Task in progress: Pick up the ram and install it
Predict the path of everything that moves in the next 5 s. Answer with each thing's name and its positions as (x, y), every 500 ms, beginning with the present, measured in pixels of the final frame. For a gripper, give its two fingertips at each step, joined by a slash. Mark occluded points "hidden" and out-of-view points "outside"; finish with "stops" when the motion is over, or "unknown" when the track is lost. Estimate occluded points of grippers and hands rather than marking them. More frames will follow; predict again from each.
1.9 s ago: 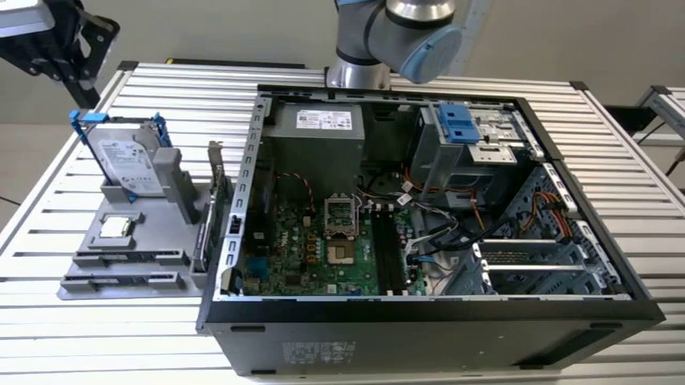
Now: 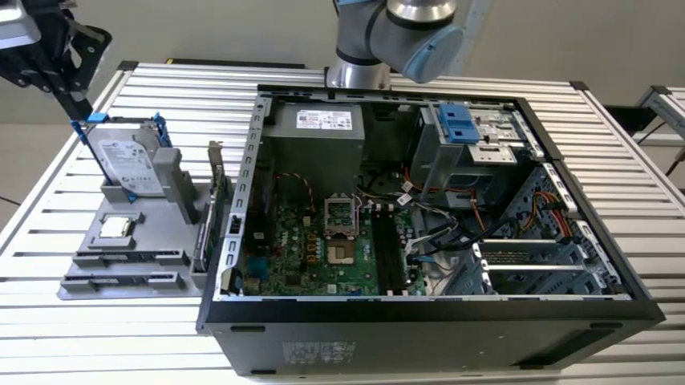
gripper: (84, 115)/(84, 115) (82, 119)/(82, 119) (80, 122)/(80, 122) (77, 126)/(77, 126) (74, 130)/(74, 130) (72, 134)/(72, 134) (69, 138)/(69, 138) (67, 141)/(67, 141) (64, 145)/(64, 145) (62, 148)/(62, 148) (59, 152)/(59, 152)

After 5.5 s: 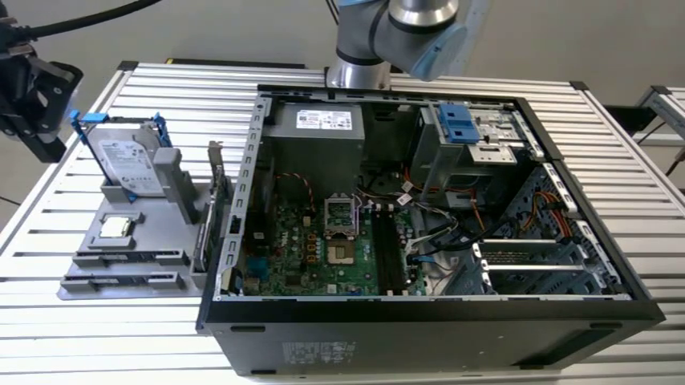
gripper: (56, 157)/(56, 157) (53, 161)/(53, 161) (50, 166)/(50, 166) (47, 170)/(47, 170) (45, 174)/(45, 174) stops

